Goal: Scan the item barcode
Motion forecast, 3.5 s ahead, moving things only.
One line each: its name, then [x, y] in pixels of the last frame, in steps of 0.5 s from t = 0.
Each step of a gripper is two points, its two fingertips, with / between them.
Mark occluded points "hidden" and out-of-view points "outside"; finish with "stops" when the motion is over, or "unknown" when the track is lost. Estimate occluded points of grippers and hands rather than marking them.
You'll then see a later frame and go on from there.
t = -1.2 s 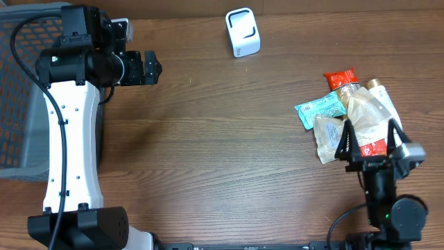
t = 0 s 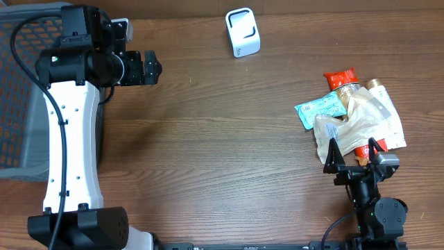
left gripper: [157, 61]/[161, 70] [155, 61]/[160, 70] [146, 47]/[156, 54] [108, 112]/[169, 105] [132, 136]/[178, 141] [133, 138]/[178, 143] [133, 140]/[178, 146] [134, 142]/[178, 148]

